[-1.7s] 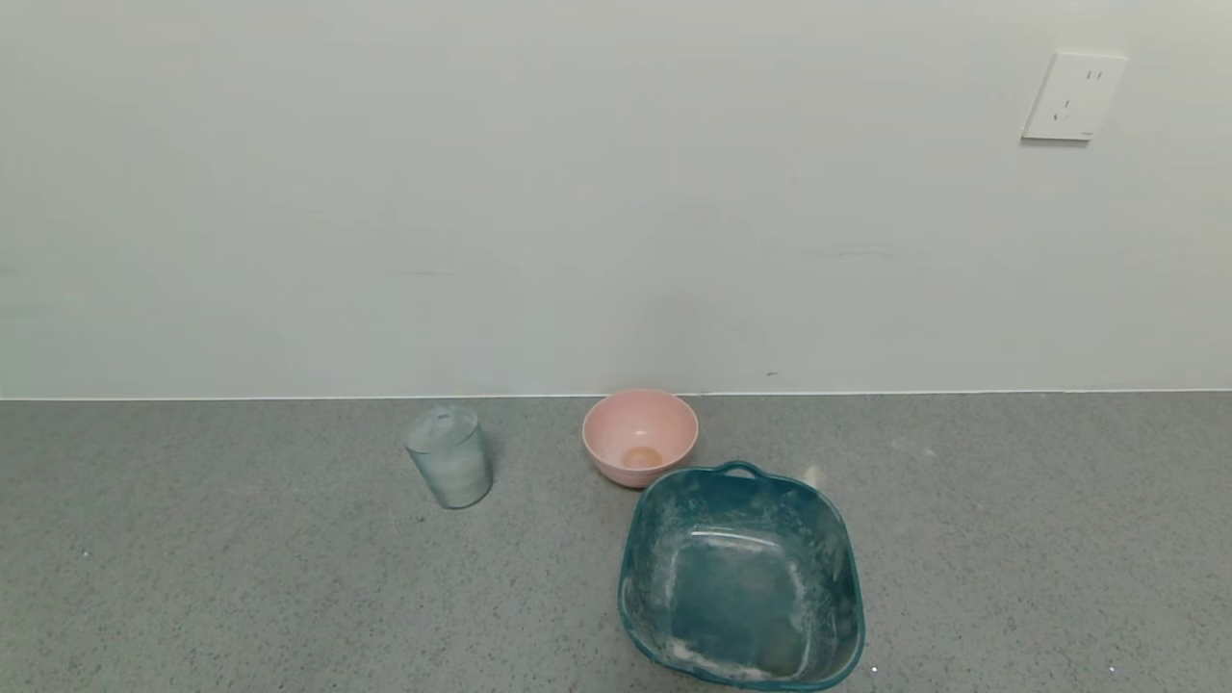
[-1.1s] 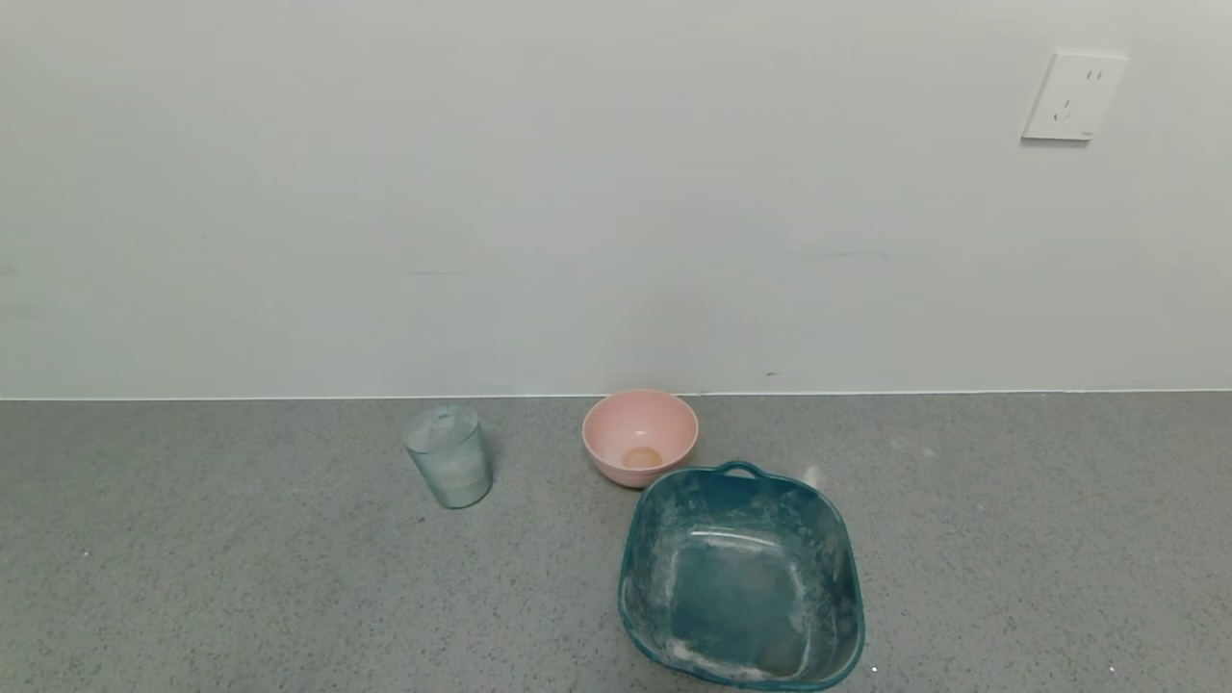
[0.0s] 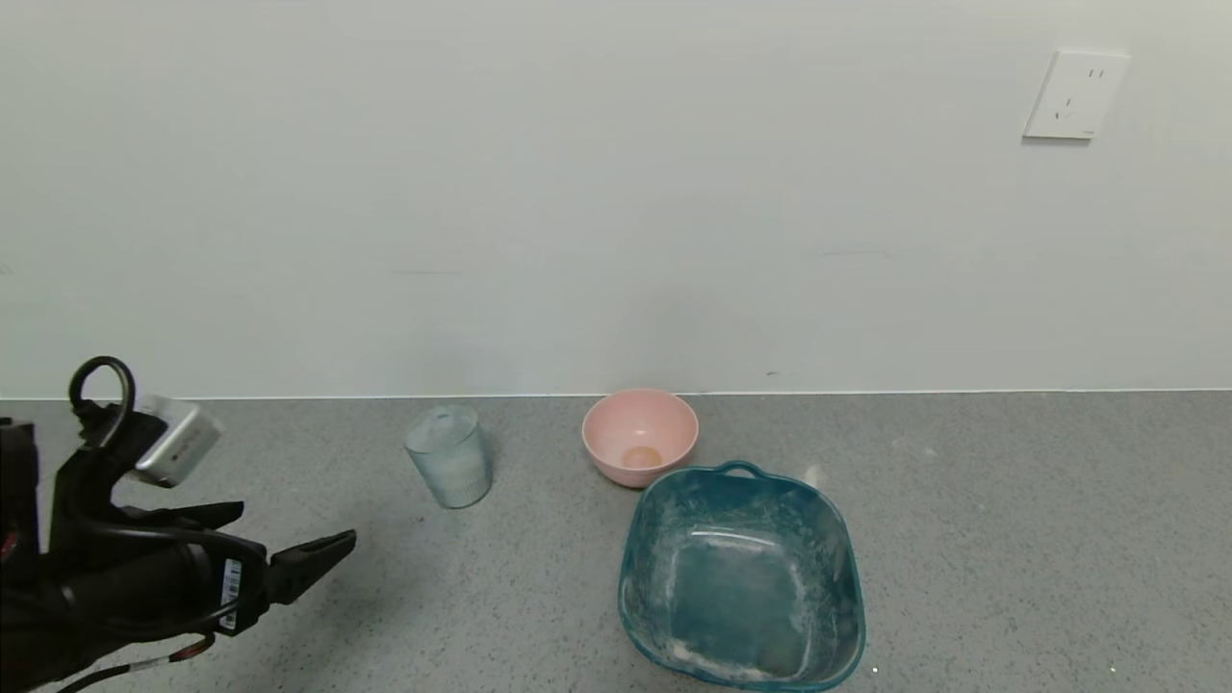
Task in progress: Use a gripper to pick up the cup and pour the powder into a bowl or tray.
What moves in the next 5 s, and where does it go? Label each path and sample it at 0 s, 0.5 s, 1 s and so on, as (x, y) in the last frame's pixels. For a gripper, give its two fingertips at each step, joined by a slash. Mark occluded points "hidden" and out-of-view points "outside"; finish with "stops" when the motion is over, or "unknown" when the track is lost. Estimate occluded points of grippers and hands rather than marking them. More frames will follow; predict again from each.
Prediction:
robot's left gripper: (235, 507)/(344, 532) (321, 507)/(411, 527) (373, 497)/(455, 512) (393, 499)/(472, 506) (404, 490)/(481, 495) (413, 477)/(488, 481) (417, 466)/(491, 470) (419, 459)/(493, 463) (419, 458)/(492, 460) stops

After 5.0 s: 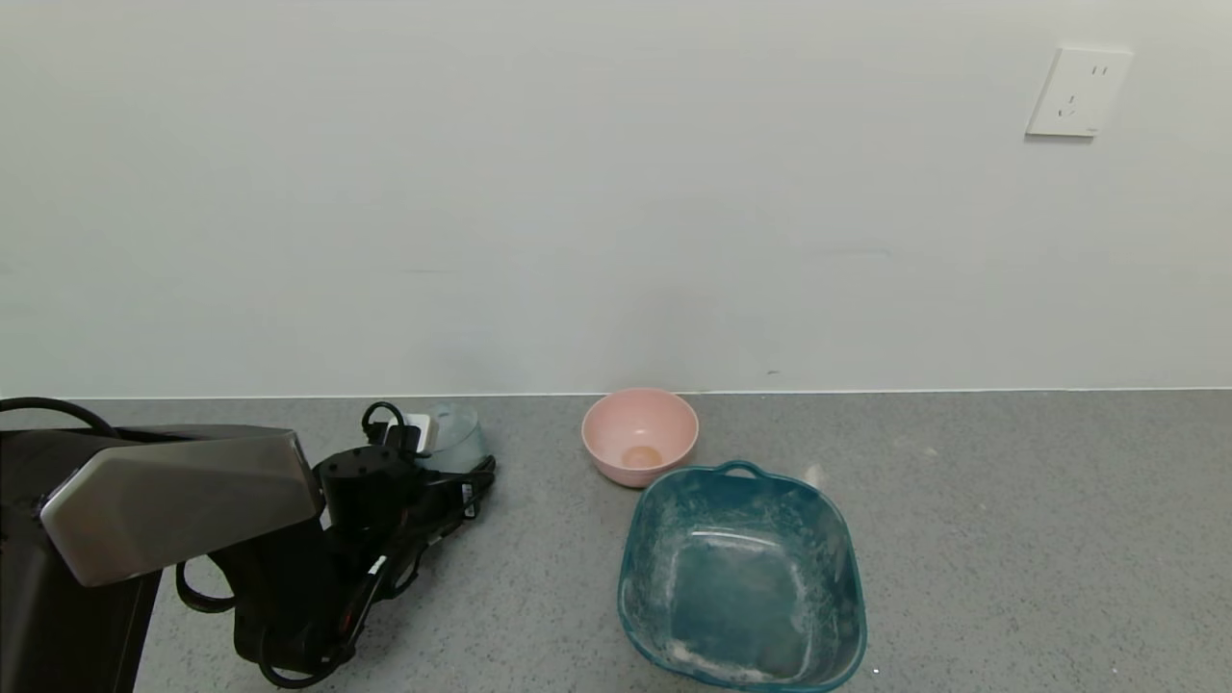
translucent glass cup: (450, 454) (453, 438) (457, 418) (477, 377) (509, 349) (534, 348) (557, 351) (570, 356) stops
robot's left gripper: (429, 458)/(483, 460) (427, 459)/(482, 461) (428, 427)/(487, 432) (437, 370)/(501, 386) (459, 341)/(522, 367) (483, 331)/(538, 368) (507, 337)/(553, 381) (517, 344)/(552, 393) (530, 341)/(558, 393) (541, 335)/(561, 389) (548, 329)/(560, 385)

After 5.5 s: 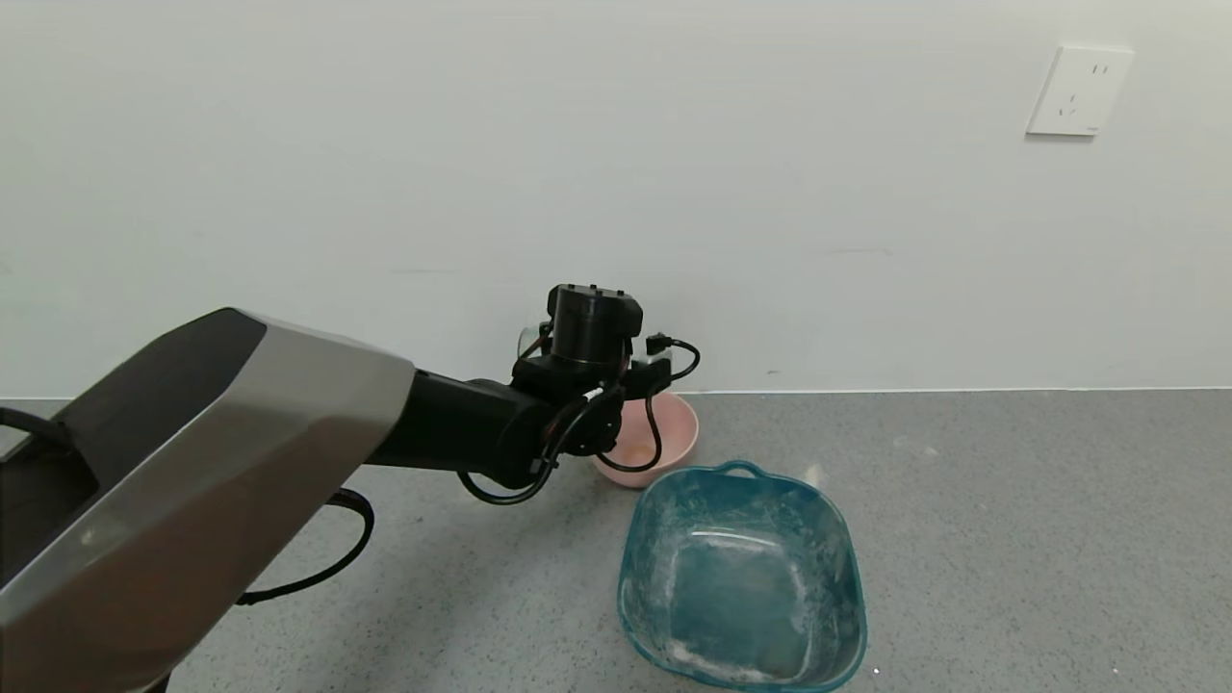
translucent glass cup: (574, 348) (570, 354) (578, 355) (584, 360) (587, 353) (591, 331) (593, 325) (593, 329) (591, 333) stops
robot's left gripper: (557, 321)/(563, 377) (555, 324)/(556, 381) (565, 322)/(562, 378) (572, 324)/(564, 380) (574, 320)/(564, 376) (583, 280)/(572, 334) (589, 294)/(575, 347) stops

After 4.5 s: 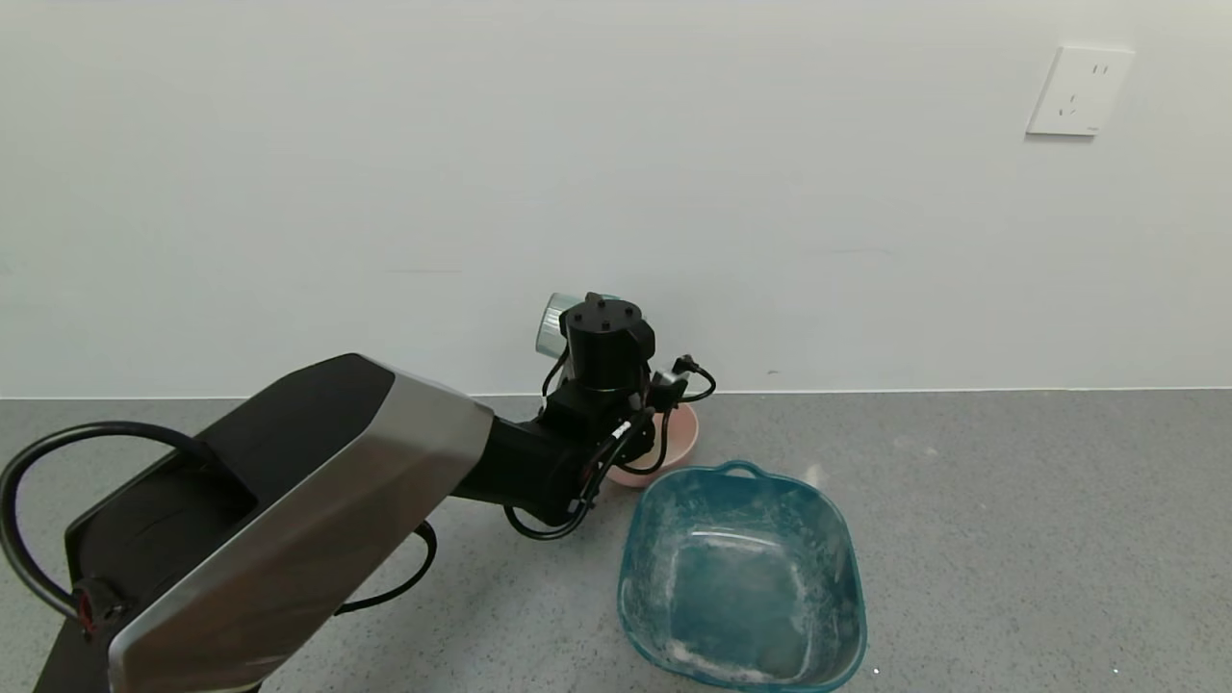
translucent glass cup: (589, 337) (588, 339) (587, 341) (584, 341) (573, 344) (541, 351) (515, 354) (485, 361) (459, 368) (464, 374) (459, 384)
robot's left gripper: (585, 300)/(569, 353) (585, 302)/(568, 355) (584, 305)/(567, 357) (583, 305)/(565, 358) (574, 305)/(560, 359) (535, 318)/(532, 374) (495, 325)/(512, 379) (442, 336)/(477, 387) (397, 361)/(451, 400) (413, 374)/(476, 398) (423, 395)/(487, 407)

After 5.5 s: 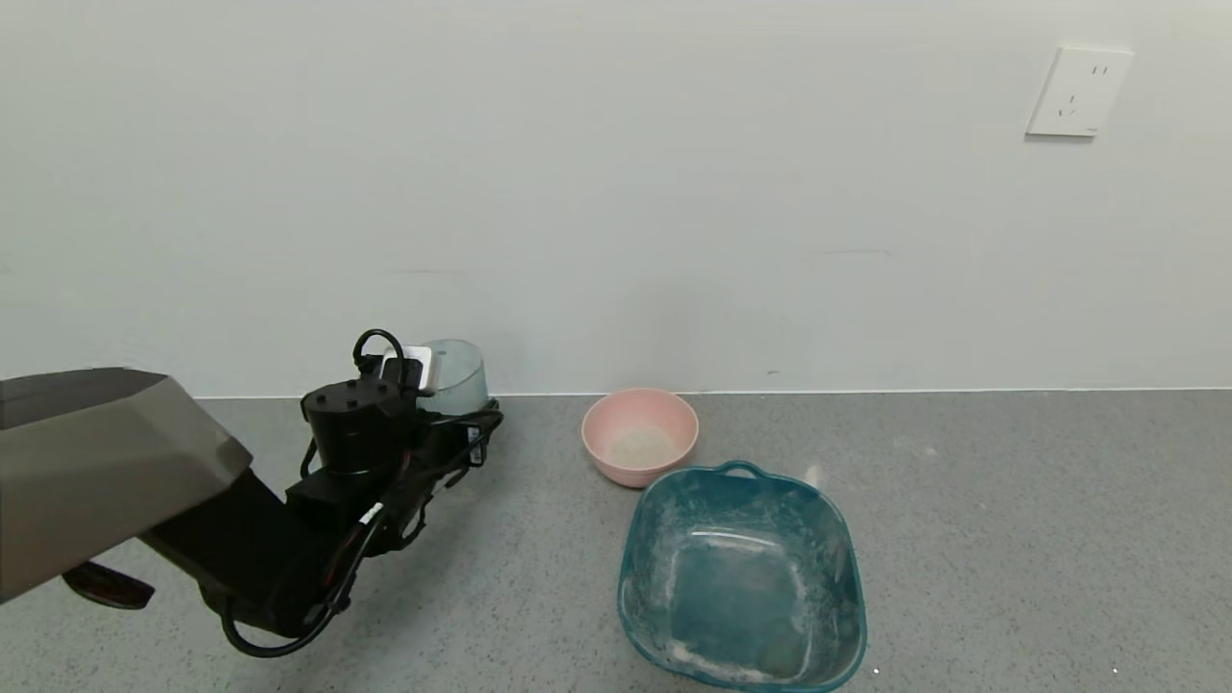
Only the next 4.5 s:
translucent glass cup: (454, 393) (463, 413) (470, 433) (470, 441) stops
robot's left gripper: (422, 400)/(483, 402) (434, 419)/(491, 416) (443, 438)/(498, 435) (447, 447)/(501, 443) (444, 452)/(506, 447) (434, 453)/(505, 450) (383, 431)/(471, 428) (268, 421)/(386, 424) (8, 548)/(174, 581) outside

